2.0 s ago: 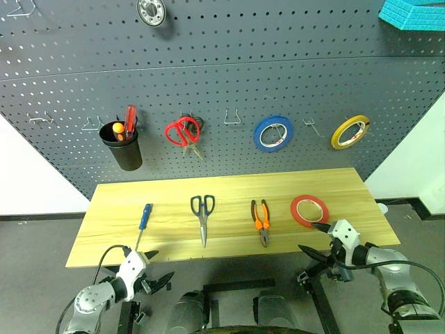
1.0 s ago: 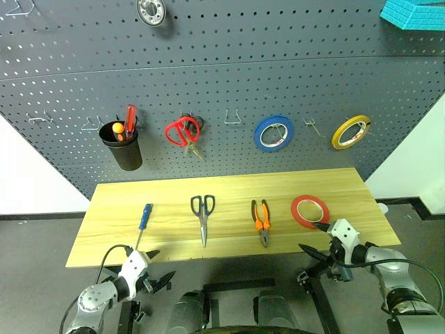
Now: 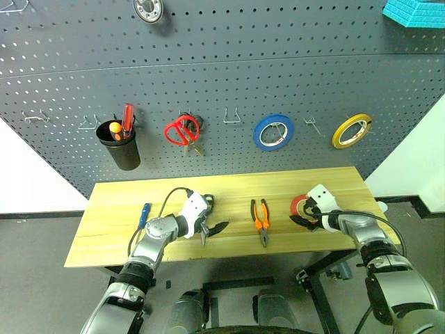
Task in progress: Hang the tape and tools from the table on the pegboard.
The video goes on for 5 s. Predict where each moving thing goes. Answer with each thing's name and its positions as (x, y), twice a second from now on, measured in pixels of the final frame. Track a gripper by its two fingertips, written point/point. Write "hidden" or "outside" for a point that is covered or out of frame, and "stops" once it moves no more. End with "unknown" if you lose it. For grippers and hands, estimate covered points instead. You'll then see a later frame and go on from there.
red tape roll: (309, 211) (309, 211) (309, 211) (322, 182) (319, 152) (314, 144) (307, 140) (300, 136) stops
orange-handled pliers: (261, 222) (261, 222) (261, 222) (261, 222) (261, 222) (260, 222) (257, 220) (254, 219) (253, 219) (255, 214) (227, 148)
blue screwdriver: (142, 223) (142, 223) (142, 223) (143, 223) (142, 223) (140, 224) (137, 225) (133, 227) stops
left gripper: (213, 200)/(229, 222) (232, 216)/(241, 241) (227, 216)/(237, 241) (222, 193)/(236, 216) (223, 175)/(241, 198) (218, 172)/(236, 195) (205, 184)/(221, 206) (193, 196)/(206, 216) (197, 196)/(210, 217) (193, 196)/(207, 217) (153, 161)/(179, 175)
right gripper: (289, 216)/(304, 202) (290, 225)/(299, 207) (297, 222)/(300, 211) (315, 195)/(318, 193) (312, 171)/(314, 165) (299, 176)/(300, 165) (273, 198)/(275, 183) (247, 221)/(249, 201) (245, 222)/(250, 207) (249, 220)/(256, 214) (232, 154)/(240, 145)

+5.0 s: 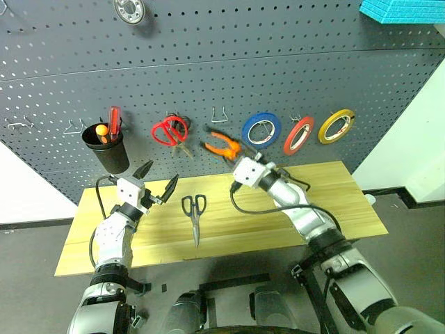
red tape roll: (299, 136) (303, 135) (307, 133) (311, 131) stops
orange-handled pliers: (227, 148) (233, 84) (226, 75) (218, 77) (210, 95) (208, 98) stops
left gripper: (153, 161)/(179, 175) (156, 168)/(182, 181) (155, 171)/(182, 184) (154, 175)/(180, 187) (154, 174)/(180, 186) (154, 172)/(180, 185) stops
right gripper: (232, 154)/(240, 145) (238, 97)/(248, 85) (229, 91)/(240, 77) (218, 93)/(230, 81) (209, 97)/(235, 82) (208, 105)/(232, 86) (211, 120)/(225, 92) (204, 115)/(213, 85) (202, 111)/(208, 85) (206, 102)/(208, 87) (208, 102)/(210, 86)

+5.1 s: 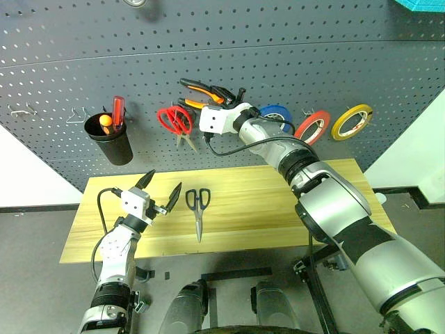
orange-handled pliers: (209, 98) (209, 96) (211, 74) (212, 63) (220, 72) (218, 77) (208, 81) (205, 88) (211, 94) (221, 98) (225, 103)
left gripper: (155, 169)/(181, 182) (155, 168)/(182, 181) (157, 168)/(183, 180) (159, 167)/(184, 180) (159, 167)/(184, 180) (159, 166)/(185, 179) (160, 166)/(186, 179) (161, 166)/(186, 179) (161, 166)/(186, 179) (161, 166)/(187, 179) (166, 172)/(191, 183)
right gripper: (209, 102)/(211, 86) (213, 93)/(216, 81) (218, 75)/(221, 66) (218, 68)/(221, 61) (227, 73)/(229, 67) (226, 77)/(229, 71) (216, 81)/(221, 74) (212, 88)/(217, 82) (217, 92)/(223, 86) (220, 90)/(231, 84) (219, 109)/(235, 99)

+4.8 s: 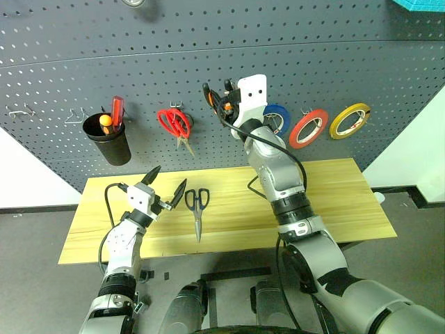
red tape roll: (308, 129) (314, 130) (321, 132) (322, 132) (322, 132) (322, 131) (318, 131) stops
orange-handled pliers: (223, 102) (229, 103) (234, 104) (235, 104) (235, 103) (236, 103) (232, 103) stops
blue-handled scissors: (198, 209) (201, 208) (204, 208) (204, 207) (204, 206) (203, 205) (196, 199) (196, 198) (196, 199) (195, 199) (191, 198)
left gripper: (161, 166)/(187, 178) (174, 182)/(197, 190) (187, 198)/(208, 202) (196, 207)/(213, 210) (197, 209)/(209, 210) (198, 211)/(206, 211) (171, 200)/(187, 201) (173, 198)/(191, 201) (178, 199)/(196, 202) (181, 201)/(199, 203) (184, 202)/(195, 202)
right gripper: (211, 90)/(230, 83) (231, 138)/(243, 125) (251, 185)/(256, 166) (257, 197)/(260, 177) (258, 198)/(261, 178) (259, 198)/(262, 179) (254, 197)/(258, 177) stops

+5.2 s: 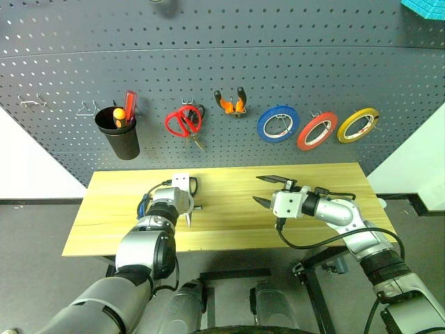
blue-handled scissors: (186, 197) (187, 197) (188, 191) (177, 173) (168, 147) (173, 133) (183, 132) stops
blue screwdriver: (140, 215) (140, 215) (136, 217) hidden hidden hidden hidden hidden (138, 217) (142, 195) (147, 166)
left gripper: (184, 202)/(190, 202) (184, 202)/(190, 202) (185, 197)/(191, 197) (176, 182)/(182, 183) (170, 160)/(176, 162) (174, 147)/(180, 149) (174, 152)/(186, 156) (157, 176)/(174, 180) (132, 211)/(149, 212) (139, 191)/(148, 193) (145, 165)/(152, 169)
right gripper: (252, 197)/(256, 177) (252, 197)/(256, 177) (252, 196)/(255, 176) (249, 186)/(255, 165) (246, 177)/(253, 154) (245, 177)/(252, 154) (245, 179)/(253, 157) (246, 182)/(253, 160) (246, 187)/(253, 165) (246, 185)/(254, 163) (247, 182)/(254, 159)

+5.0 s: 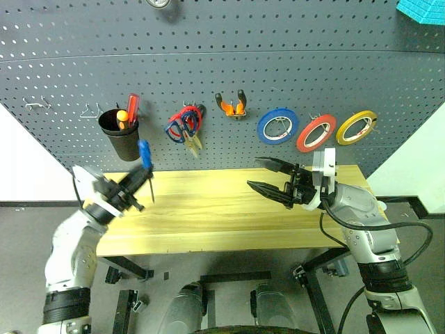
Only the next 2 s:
red tape roll: (316, 133) (314, 133) (312, 133) (308, 132) (303, 132)
orange-handled pliers: (232, 106) (230, 106) (229, 106) (225, 107) (220, 109)
blue screwdriver: (147, 166) (65, 44) (89, 71) (106, 129) (102, 132)
left gripper: (145, 165)/(152, 169) (61, 45)/(75, 42) (83, 68)/(95, 67) (81, 73)/(106, 75) (92, 101)/(115, 118)
right gripper: (247, 182)/(254, 159) (246, 168)/(252, 143) (247, 170)/(253, 146) (247, 170)/(253, 148) (261, 180)/(268, 159)

